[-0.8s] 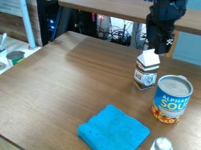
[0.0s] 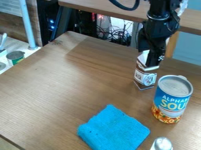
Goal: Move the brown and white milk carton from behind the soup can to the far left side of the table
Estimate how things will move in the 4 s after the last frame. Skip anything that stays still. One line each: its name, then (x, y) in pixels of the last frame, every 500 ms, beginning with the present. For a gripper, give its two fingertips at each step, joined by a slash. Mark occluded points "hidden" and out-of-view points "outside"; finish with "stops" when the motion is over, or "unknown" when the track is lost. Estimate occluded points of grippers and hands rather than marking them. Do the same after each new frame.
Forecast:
brown and white milk carton: (146, 71) (148, 73) (150, 72) (148, 74) (122, 60) (96, 54) (86, 52) (77, 52) (73, 53)
black robot gripper: (142, 52)/(151, 65) (142, 56)/(152, 70) (144, 57)/(154, 70) (141, 59)/(152, 72) (113, 47)/(127, 58) (86, 41)/(102, 51) (76, 40)/(91, 49) (68, 41)/(83, 48) (63, 42)/(79, 49)

